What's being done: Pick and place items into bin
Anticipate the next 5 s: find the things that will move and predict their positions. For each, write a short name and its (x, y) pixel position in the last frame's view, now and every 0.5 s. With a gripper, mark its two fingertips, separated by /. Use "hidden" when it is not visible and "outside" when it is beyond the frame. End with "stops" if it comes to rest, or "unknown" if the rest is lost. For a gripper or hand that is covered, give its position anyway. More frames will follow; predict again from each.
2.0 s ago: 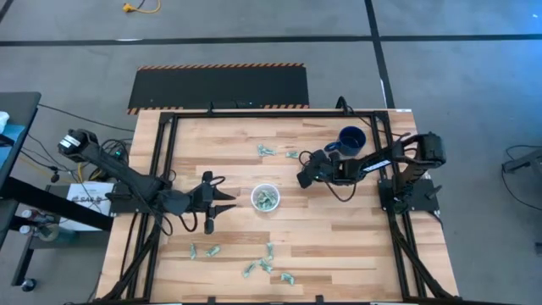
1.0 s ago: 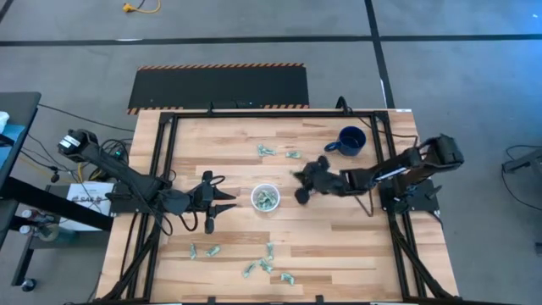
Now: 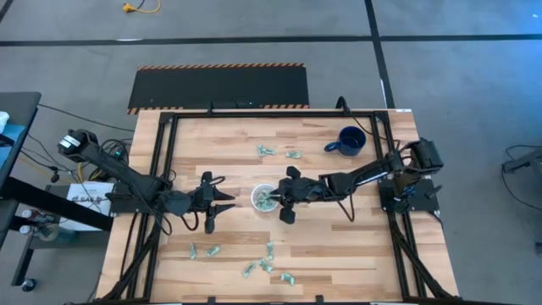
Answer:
robot's left gripper: (235, 199)/(236, 204) (231, 231)/(230, 236) (215, 240)/(216, 245) (212, 244)/(213, 250) (212, 245)/(214, 250) (215, 243)/(217, 250) (216, 241)/(218, 252) (216, 241)/(218, 251) (224, 240)/(224, 240) (251, 206)/(251, 206) (272, 197)/(272, 197)
robot's right gripper: (269, 198)/(270, 195) (272, 202)/(273, 197) (278, 208)/(278, 203) (281, 211)/(282, 206) (281, 213)/(282, 208) (282, 213)/(283, 208) (282, 213)/(283, 208) (282, 213)/(283, 208) (282, 213)/(283, 208) (283, 208)/(285, 204) (293, 206)/(295, 202)

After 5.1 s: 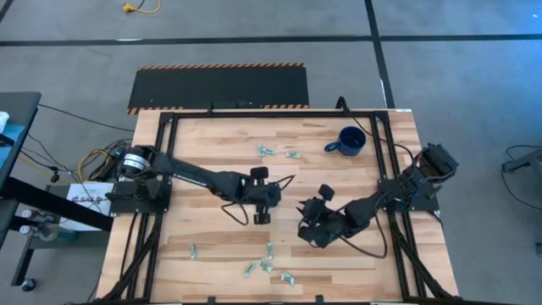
robot's left gripper: (272, 196)/(272, 196) (270, 196)/(270, 196) (263, 191)/(264, 195) (254, 186)/(255, 193) (227, 213)/(228, 221) (220, 220)/(221, 228) (232, 219)/(233, 227) (244, 210)/(243, 219) (251, 205)/(250, 213) (252, 199)/(251, 208) (251, 199)/(250, 207)
robot's right gripper: (296, 206)/(299, 202) (297, 207)/(300, 203) (297, 207)/(300, 203) (298, 205)/(300, 200) (298, 203)/(300, 198) (291, 175)/(293, 171) (299, 147)/(301, 144) (296, 153)/(298, 144) (296, 160)/(298, 152) (295, 157)/(296, 152) (294, 157)/(294, 156)

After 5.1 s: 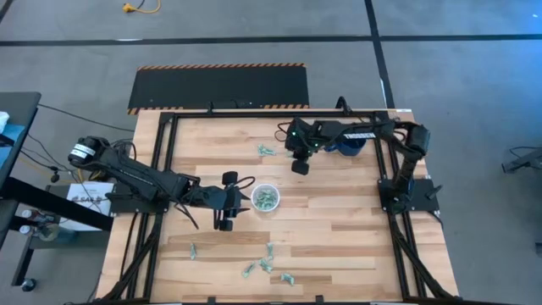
green wrapped candy: (293, 155) (277, 180) (271, 189) (268, 194) stops
robot's left gripper: (250, 200)/(250, 208) (244, 207)/(244, 215) (241, 208)/(241, 215) (241, 207)/(241, 214) (241, 207)/(241, 214) (211, 228)/(214, 234) (191, 247)/(196, 250) (192, 242)/(198, 244) (191, 248)/(198, 251) (189, 244)/(194, 246) (194, 244)/(194, 244)
robot's right gripper: (293, 157)/(293, 157) (272, 181)/(272, 181) (268, 190)/(268, 190) (269, 193)/(269, 192) (270, 192)/(270, 188) (286, 187)/(286, 182) (296, 177)/(297, 173) (291, 176)/(292, 171) stops

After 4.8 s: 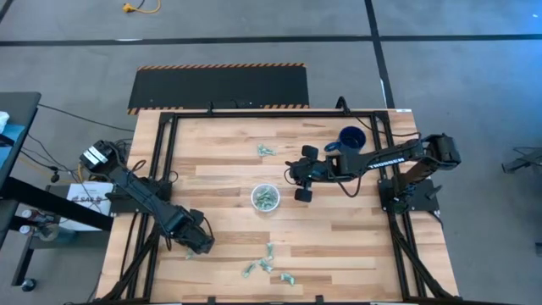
green wrapped candy: (191, 252) (200, 252) hidden hidden (265, 197) stops
robot's left gripper: (192, 244)/(193, 244) (211, 237)/(211, 237) (259, 183)/(259, 183) (267, 186)/(267, 186) (267, 192)/(267, 192) (265, 194)/(265, 194) (264, 194)/(264, 195) (261, 188)/(263, 195) (248, 185)/(251, 194) (250, 207)/(251, 216) (255, 219)/(254, 229)
robot's right gripper: (291, 176)/(291, 172) (291, 176)/(292, 172) (292, 180)/(293, 176) (290, 179)/(291, 174) (289, 178)/(290, 174) (287, 178)/(288, 174) (287, 178)/(288, 174) (287, 178)/(288, 174) (289, 178)/(290, 174) (286, 187)/(287, 183) (300, 227)/(300, 223)

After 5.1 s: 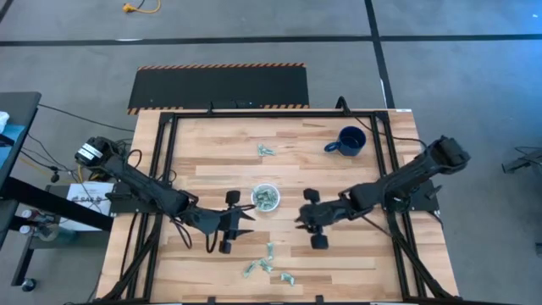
robot's left gripper: (255, 220)/(254, 230) (255, 218)/(254, 227) (257, 211)/(257, 220) (256, 210)/(255, 219) (238, 189)/(239, 197) (235, 183)/(237, 191) stops
robot's right gripper: (296, 226)/(295, 222) (284, 177)/(285, 173) (285, 156)/(287, 152) (275, 156)/(277, 150) (272, 157)/(275, 148) (274, 157)/(276, 148) (275, 157)/(277, 150) (283, 178)/(284, 172) (278, 179)/(279, 174) (273, 166)/(275, 160) (265, 156)/(268, 152)

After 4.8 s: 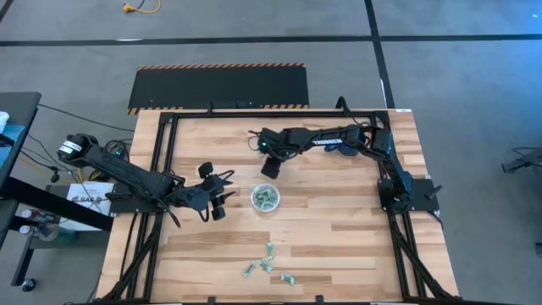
robot's right gripper: (270, 162)/(272, 157) (264, 153)/(267, 149) (262, 151)/(266, 148) (252, 155)/(258, 149) (267, 148)/(274, 146) (264, 150)/(272, 147) (261, 158)/(272, 155) (259, 153)/(270, 151) (257, 151)/(268, 151) (258, 152)/(267, 151) (255, 157)/(265, 156)

